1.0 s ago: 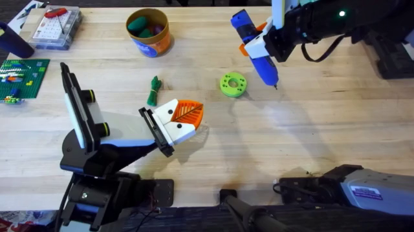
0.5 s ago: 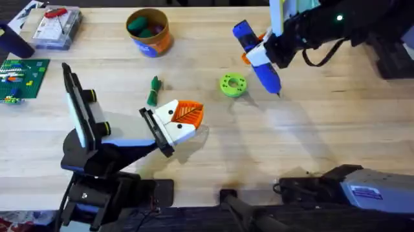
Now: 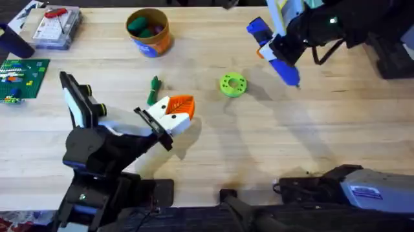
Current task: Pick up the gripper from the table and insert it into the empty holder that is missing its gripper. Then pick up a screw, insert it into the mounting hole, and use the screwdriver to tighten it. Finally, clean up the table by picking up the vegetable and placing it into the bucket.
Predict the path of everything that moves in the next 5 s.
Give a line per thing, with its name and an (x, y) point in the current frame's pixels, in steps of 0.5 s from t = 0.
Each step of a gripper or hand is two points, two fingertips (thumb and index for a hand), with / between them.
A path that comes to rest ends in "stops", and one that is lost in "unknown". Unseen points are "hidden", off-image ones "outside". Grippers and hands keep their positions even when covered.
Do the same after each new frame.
blue electric screwdriver: (274, 52) (298, 55) (292, 67) (288, 72) (288, 70) (288, 70) (288, 70) (288, 70) (288, 70) (288, 70) (282, 90)
left gripper: (192, 96)/(194, 98) (180, 93)/(182, 94) (177, 88)/(180, 90) (169, 78)/(178, 80) (145, 73)/(180, 79) (135, 71)/(171, 72) (136, 85)/(173, 87) (133, 97)/(166, 98) (133, 97)/(166, 98) (136, 96)/(164, 97) (143, 90)/(162, 91)
right gripper: (258, 54)/(272, 40) (283, 61)/(290, 47) (278, 74)/(283, 59) (273, 81)/(279, 64) (270, 74)/(282, 56) (280, 55)/(296, 40) (290, 66)/(310, 50) (290, 66)/(310, 50) (290, 66)/(310, 50) (292, 68)/(316, 55) (297, 69)/(327, 60)
human hand: outside outside outside outside outside outside outside outside outside (277, 174)/(281, 155) (272, 156)/(282, 139)

